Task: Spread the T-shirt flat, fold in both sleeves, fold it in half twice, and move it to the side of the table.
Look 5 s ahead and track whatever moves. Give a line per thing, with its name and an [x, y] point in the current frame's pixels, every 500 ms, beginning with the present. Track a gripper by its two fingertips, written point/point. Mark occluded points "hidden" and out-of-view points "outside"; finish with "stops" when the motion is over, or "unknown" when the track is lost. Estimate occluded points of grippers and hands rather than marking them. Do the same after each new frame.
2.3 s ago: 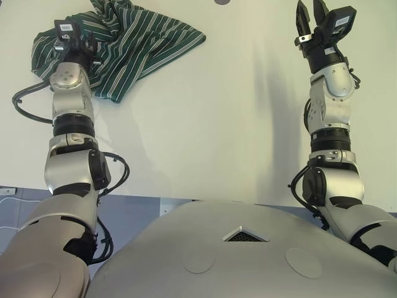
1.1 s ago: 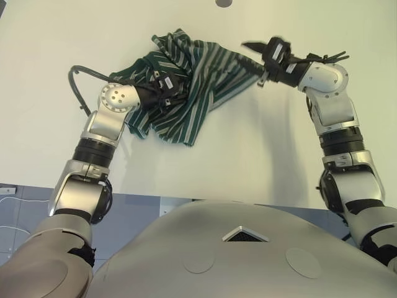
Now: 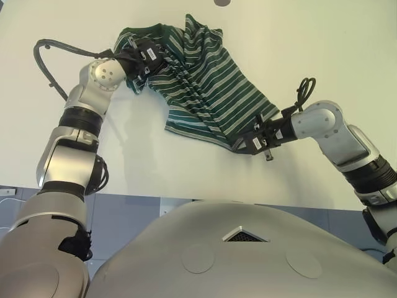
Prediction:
green striped T-shirt: [198, 84] [198, 85] [198, 85] [207, 97] [215, 109] [222, 118] [222, 118] [222, 118] [222, 117] [222, 111] [221, 107]
left gripper: [167, 54]/[169, 58] [178, 101]/[177, 124] [181, 115]/[177, 130] [187, 98]/[185, 110] [194, 81]/[193, 90] [200, 66]/[200, 74] [201, 63]/[201, 73] [203, 64]/[203, 73] [201, 62]/[202, 71] [194, 50]/[195, 60] [185, 45]/[186, 54]
right gripper: [234, 150]/[232, 145] [254, 114]/[255, 101] [258, 113]/[260, 100] [260, 91]/[262, 81] [262, 70]/[264, 62] [259, 56]/[261, 51] [240, 73]/[241, 67] [234, 82]/[234, 73] [236, 73]/[238, 67] [259, 69]/[265, 60] [278, 67]/[288, 56]

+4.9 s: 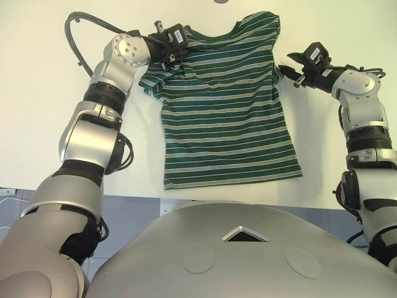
green striped T-shirt: [222, 107] [219, 109] [218, 112] [221, 116] [241, 99] [259, 93] [254, 102] [243, 114] [237, 121] stops
left gripper: [189, 40]/[190, 51] [176, 58]/[176, 66] [186, 58]/[188, 68] [229, 45]/[229, 52] [192, 29]/[196, 33] [203, 35]/[207, 54] [189, 52]/[193, 68] [165, 70]/[169, 78] [156, 72]/[159, 75] [168, 49]/[171, 53] [185, 41]/[191, 46]
right gripper: [278, 66]/[287, 55] [285, 66]/[295, 53] [294, 44]/[306, 34] [233, 54]/[239, 46] [291, 63]/[298, 50] [294, 23]/[308, 13] [291, 35]/[306, 25] [292, 62]/[305, 52] [293, 77]/[304, 67] [292, 75]/[305, 66] [297, 74]/[306, 66]

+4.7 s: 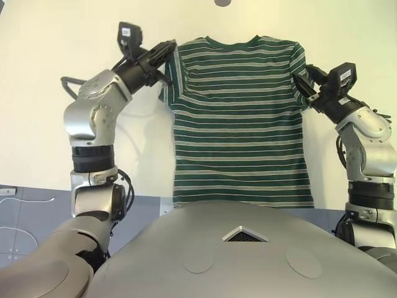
green striped T-shirt: [239, 121] [241, 121] [242, 121] [242, 116] [242, 113] [242, 113] [244, 113] [244, 113] stops
left gripper: [173, 40]/[176, 43] [193, 41]/[201, 48] [209, 47]/[220, 56] [211, 76]/[216, 82] [212, 93]/[214, 98] [212, 93]/[214, 98] [220, 103]/[222, 113] [199, 83]/[205, 97] [175, 72]/[182, 86] [178, 111]/[181, 124] [182, 149]/[180, 162]
right gripper: [292, 74]/[305, 66] [300, 74]/[307, 67] [308, 72]/[310, 66] [317, 65]/[320, 60] [318, 65]/[321, 61] [315, 74]/[317, 65] [306, 57]/[309, 50] [310, 41]/[320, 33] [318, 55]/[333, 47] [312, 98]/[324, 100] [306, 142]/[314, 153]

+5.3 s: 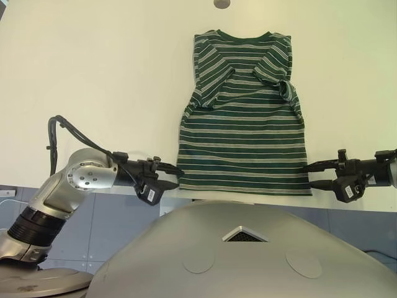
green striped T-shirt: [243, 116] [244, 96] [245, 75] [247, 63] [252, 81] [258, 100] [253, 96] [246, 87] [239, 83] [231, 86] [228, 101]
left gripper: [184, 172]/[179, 185] [187, 116]/[185, 126] [189, 60]/[191, 67] [190, 15]/[196, 21] [184, 17]/[193, 29] [179, 18]/[190, 36] [190, 49]/[196, 67] [205, 87]/[204, 104] [210, 114]/[206, 127] [200, 124]/[199, 129] [204, 74]/[203, 78]
right gripper: [302, 168]/[308, 184] [303, 124]/[309, 133] [305, 80]/[310, 81] [303, 47]/[308, 41] [287, 61]/[293, 52] [271, 76]/[278, 62] [269, 98]/[274, 84] [272, 121]/[272, 108] [269, 136]/[266, 125] [256, 137]/[254, 130] [273, 86]/[276, 78]

